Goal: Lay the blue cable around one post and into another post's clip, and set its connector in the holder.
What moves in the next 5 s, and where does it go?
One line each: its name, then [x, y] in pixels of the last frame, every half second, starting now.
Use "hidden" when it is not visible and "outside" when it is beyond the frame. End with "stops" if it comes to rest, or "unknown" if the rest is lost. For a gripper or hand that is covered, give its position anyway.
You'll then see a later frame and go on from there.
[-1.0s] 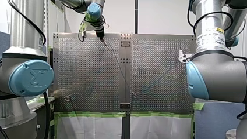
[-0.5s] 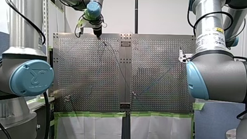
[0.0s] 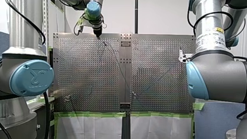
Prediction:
robot's left gripper: [99, 34] [100, 34] [100, 35] [103, 39] [107, 48] [108, 63] [106, 70] [103, 76] [100, 81] [97, 94] [98, 100]

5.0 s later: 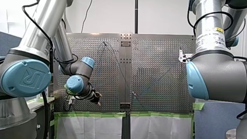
robot's left gripper: [98, 100] [103, 94] [102, 89] [103, 84] stops

